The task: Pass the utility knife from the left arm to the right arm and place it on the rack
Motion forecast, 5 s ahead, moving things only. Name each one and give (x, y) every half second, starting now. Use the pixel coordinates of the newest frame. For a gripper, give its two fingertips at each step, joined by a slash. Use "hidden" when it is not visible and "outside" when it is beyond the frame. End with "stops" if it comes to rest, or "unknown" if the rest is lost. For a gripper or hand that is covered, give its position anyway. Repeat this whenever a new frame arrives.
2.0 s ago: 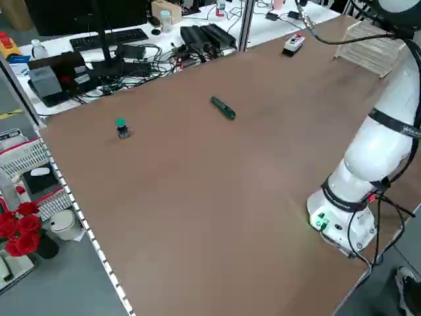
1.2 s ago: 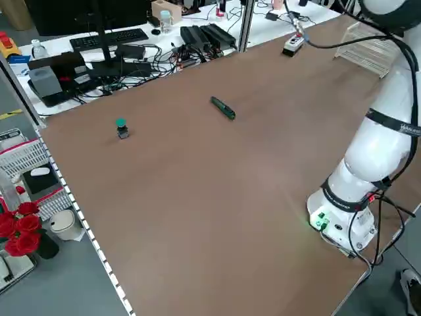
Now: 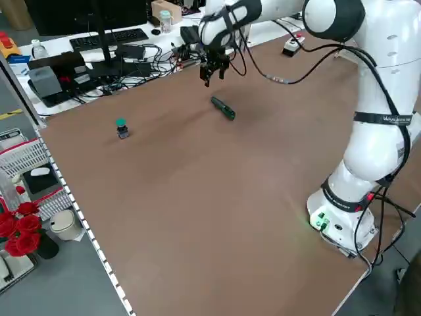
green utility knife: (223, 108) (223, 108) (223, 108) (223, 108) (223, 108) (226, 102) (233, 86) (239, 71) (255, 55) (283, 40) (307, 28)
left black gripper: (207, 86)/(222, 79) (210, 102)/(223, 94) (211, 105)/(223, 98) (213, 108)/(223, 102) (214, 109)/(222, 104) (218, 103)/(223, 98) (224, 89)/(228, 84) (231, 75)/(234, 69) (247, 60)/(248, 55) (279, 46)/(277, 40) (305, 33)/(301, 28)

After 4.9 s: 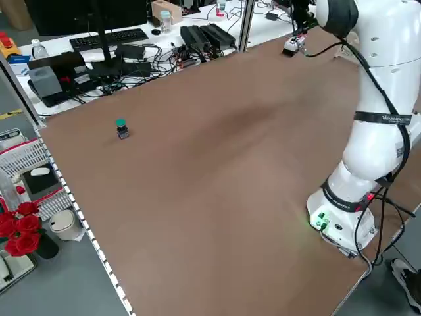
green utility knife: (306, 28) (309, 26) (312, 23) (314, 22) (314, 22) (314, 22) (314, 22) (314, 21) (313, 20) (312, 19) (311, 17)
left black gripper: (304, 34)/(301, 28) (308, 31)/(304, 26) (311, 28)/(308, 23) (314, 26)/(311, 21) (314, 26)/(311, 21) (314, 26)/(311, 21) (314, 26)/(311, 21) (314, 25)/(311, 20) (313, 24)/(310, 20) (308, 19)/(304, 15) (304, 14)/(299, 10)

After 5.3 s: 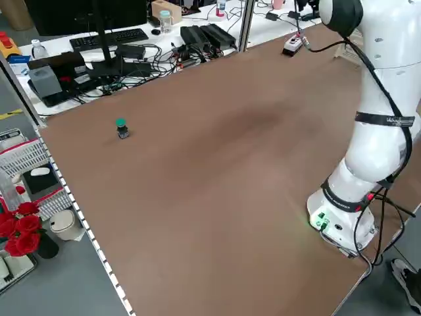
green utility knife: (310, 16) hidden hidden hidden hidden hidden (371, 35) stops
right black gripper: (316, 18)/(314, 13) outside outside outside outside outside (374, 37)/(379, 32) (375, 33)/(382, 28) (375, 29)/(385, 24) (375, 26)/(387, 21) (375, 25)/(387, 20)

